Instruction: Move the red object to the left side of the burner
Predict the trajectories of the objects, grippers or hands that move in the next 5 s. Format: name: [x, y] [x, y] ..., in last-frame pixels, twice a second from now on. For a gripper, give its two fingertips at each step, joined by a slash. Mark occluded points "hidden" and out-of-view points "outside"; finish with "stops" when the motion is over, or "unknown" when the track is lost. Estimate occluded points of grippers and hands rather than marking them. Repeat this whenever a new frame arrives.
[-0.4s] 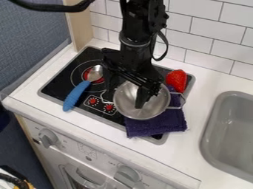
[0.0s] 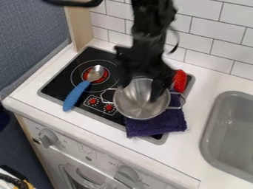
red toy strawberry: [177, 80] [177, 80] [177, 80] [175, 80] [173, 80] [160, 55] [123, 36] [103, 42] [84, 50] [67, 65] [62, 77]
black robot gripper: [124, 86]/[154, 100] [140, 81]/[169, 93] [155, 76]/[184, 85] [161, 78]/[186, 86] [159, 82]/[181, 90] [145, 58]/[168, 65] [109, 41]/[130, 45] [90, 45]/[111, 49] [72, 53]/[93, 56] [55, 68]/[76, 72] [49, 80]/[70, 84]

